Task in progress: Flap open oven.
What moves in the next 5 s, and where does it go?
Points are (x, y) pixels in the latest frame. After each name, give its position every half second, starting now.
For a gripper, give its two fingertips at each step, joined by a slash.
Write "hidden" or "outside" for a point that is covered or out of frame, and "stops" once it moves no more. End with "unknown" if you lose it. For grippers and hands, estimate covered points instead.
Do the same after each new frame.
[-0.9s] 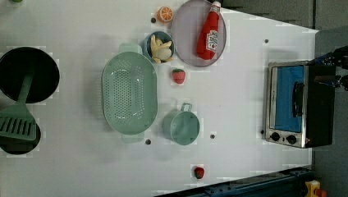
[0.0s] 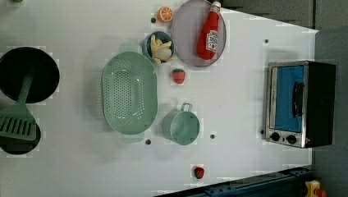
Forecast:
blue oven door with black handle: (289, 98) (289, 98) (289, 98) (289, 98) (289, 98) (289, 98) (289, 98) (285, 98) (271, 98) (260, 97) (259, 97)
robot gripper: outside (334, 132)/(332, 127) (334, 118)/(331, 114) (327, 106)/(323, 103) (318, 105)/(314, 103) (309, 105)/(304, 102) (300, 104)/(296, 102) (288, 101)/(284, 99) (260, 99)/(256, 97) (247, 100)/(243, 97) (249, 98)/(244, 95)

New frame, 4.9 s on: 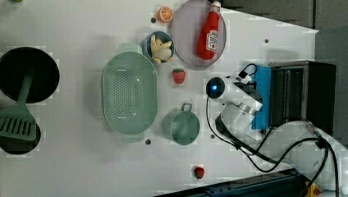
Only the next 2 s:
robot gripper: (246, 99)/(242, 96) (256, 93)/(252, 90) (269, 88)/(265, 83) (283, 82)/(279, 77) (290, 79)/(286, 73)

